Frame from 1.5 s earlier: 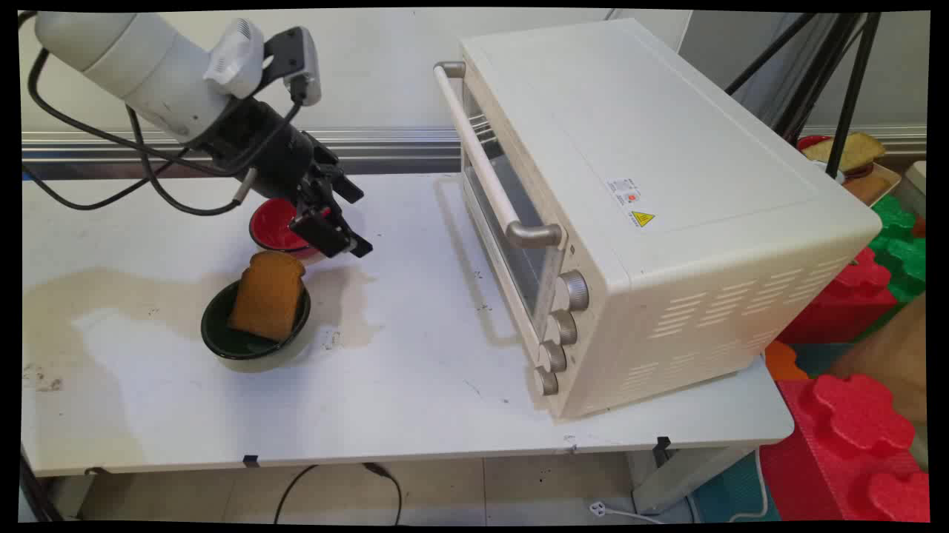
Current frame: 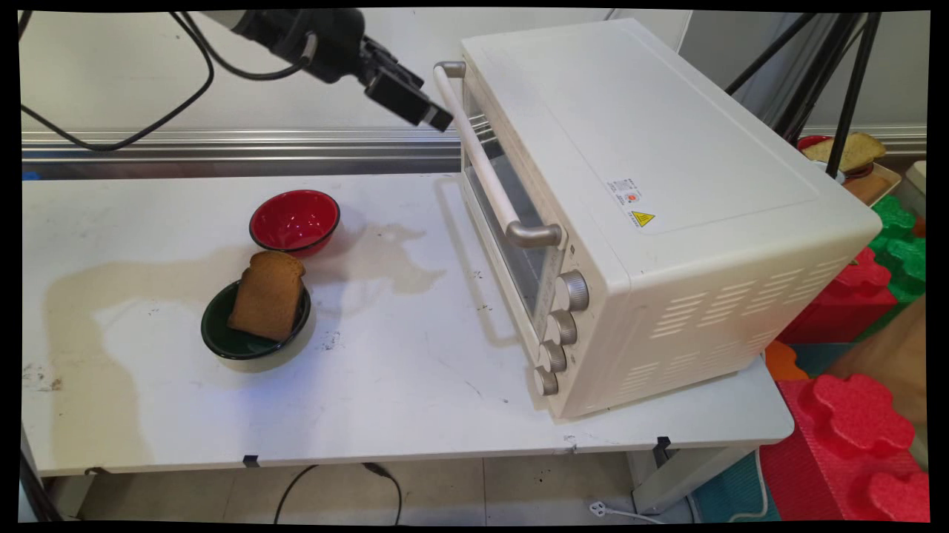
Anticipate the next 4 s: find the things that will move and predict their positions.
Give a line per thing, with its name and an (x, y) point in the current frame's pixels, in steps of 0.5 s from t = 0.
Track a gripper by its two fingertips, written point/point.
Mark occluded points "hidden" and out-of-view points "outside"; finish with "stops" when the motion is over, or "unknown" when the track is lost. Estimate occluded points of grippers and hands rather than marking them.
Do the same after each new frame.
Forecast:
glass oven door with handle: (503, 203) (503, 203) (503, 203) (503, 203) (496, 205) (477, 212) (453, 225) (436, 238) (429, 246)
black robot gripper: (448, 123)/(423, 89) (468, 110)/(445, 97) (484, 115)/(463, 111) (493, 134)/(474, 129) (489, 153)/(470, 148) (456, 178)/(436, 172) (411, 210)/(392, 204) (380, 240)/(364, 231) (365, 256)/(351, 246)

